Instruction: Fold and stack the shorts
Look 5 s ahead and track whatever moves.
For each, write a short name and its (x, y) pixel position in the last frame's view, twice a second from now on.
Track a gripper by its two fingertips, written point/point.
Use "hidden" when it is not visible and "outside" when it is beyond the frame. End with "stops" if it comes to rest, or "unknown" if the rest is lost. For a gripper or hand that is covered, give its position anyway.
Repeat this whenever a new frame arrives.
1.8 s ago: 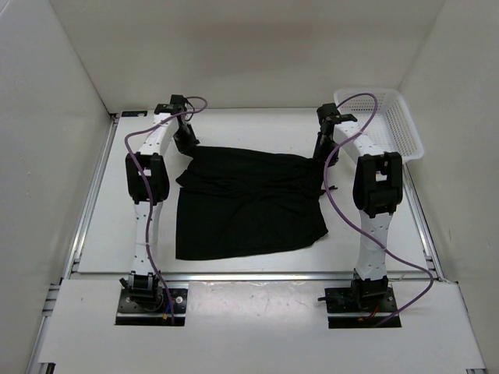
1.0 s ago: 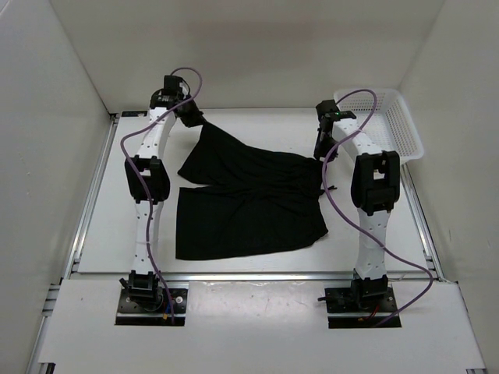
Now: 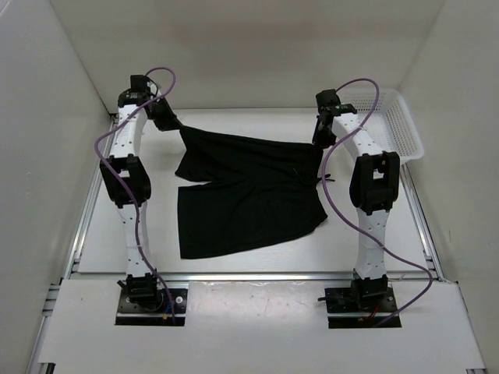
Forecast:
black shorts: (248, 192) (247, 204) (243, 217) stops
robot's left gripper: (183, 127)/(183, 127) (172, 154)/(172, 154) (155, 227)/(174, 211) (174, 216)/(181, 212) (177, 212)/(183, 209) (180, 207)/(180, 206) (181, 207)/(181, 207) (179, 198)/(179, 198) (178, 203)/(178, 203) stops
robot's right gripper: (321, 148)/(321, 148) (323, 160)/(323, 160) (319, 222)/(329, 224) (326, 229)/(326, 229) (329, 226)/(329, 226) (329, 227)/(329, 227) (329, 227)/(329, 227) (327, 227)/(330, 228) (309, 216)/(322, 219) (306, 204)/(319, 206) (286, 216)/(299, 221)

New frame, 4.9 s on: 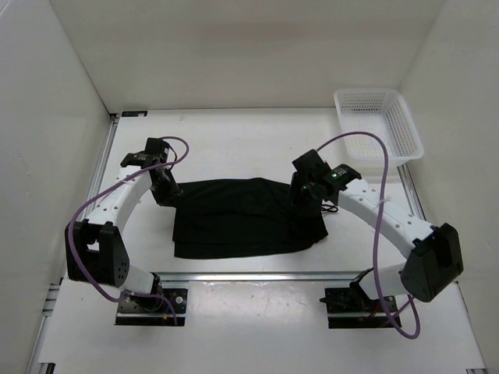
black shorts: (244, 218) (245, 218) (246, 218) (245, 210) (244, 191) (245, 183) (246, 188) (249, 200) (251, 208) stops
robot's left gripper: (178, 205)/(178, 205) (178, 206)/(178, 206) (177, 194)/(177, 194) (167, 171)/(167, 171) (173, 127)/(173, 127) (180, 113)/(180, 113) (176, 124)/(176, 124) (175, 215)/(186, 206) (177, 234)/(191, 223) (195, 236)/(207, 230) (197, 241)/(203, 238)
robot's right gripper: (286, 208)/(300, 212) (297, 213)/(307, 219) (308, 206)/(308, 206) (319, 188)/(319, 188) (313, 147)/(313, 147) (314, 142)/(314, 142) (315, 151)/(315, 151) (328, 195)/(328, 195) (326, 207)/(340, 213) (325, 196)/(338, 204) (322, 194)/(335, 201)

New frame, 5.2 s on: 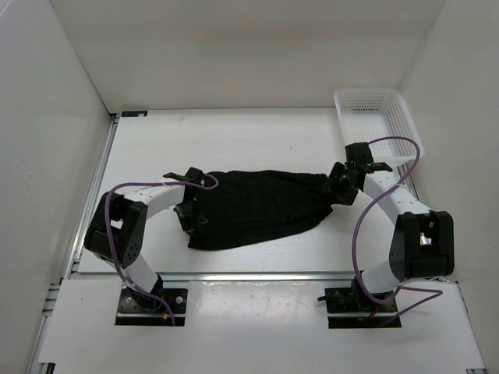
black shorts: (253, 207) (254, 207) (252, 208) (252, 207) (250, 211) (249, 213) (249, 213) (249, 213) (254, 211) (250, 210) (240, 214)
robot's left gripper: (200, 238)/(200, 238) (201, 233)/(201, 233) (201, 233)/(205, 232) (195, 221)/(195, 221) (187, 231)/(187, 231) (182, 224)/(203, 213) (185, 223)/(206, 213) (179, 222)/(198, 212) (195, 219)/(196, 218) (199, 220)/(199, 220) (200, 220)/(200, 220)
robot's right gripper: (322, 194)/(335, 201) (327, 199)/(327, 199) (327, 199)/(327, 199) (328, 194)/(328, 194) (322, 207)/(322, 207) (316, 202)/(339, 211) (314, 201)/(326, 209) (323, 204)/(323, 204) (332, 187)/(332, 187) (309, 175)/(309, 175) (245, 182)/(245, 182)

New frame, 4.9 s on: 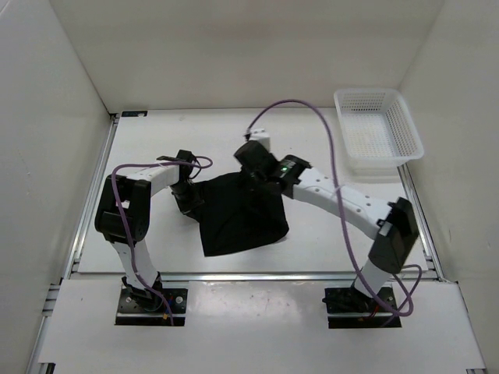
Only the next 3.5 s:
robot's left gripper: (200, 220)/(200, 220) (195, 223)/(207, 217) (174, 195)/(185, 189) (219, 204)/(237, 202) (218, 195)/(218, 195) (190, 214)/(209, 208) (204, 202)/(204, 202) (197, 187)/(207, 184)
robot's right gripper: (255, 179)/(255, 179) (215, 194)/(231, 188) (244, 194)/(255, 191) (289, 200)/(299, 201) (289, 199)/(300, 200) (286, 204)/(298, 205) (262, 218)/(262, 218) (257, 193)/(282, 191)

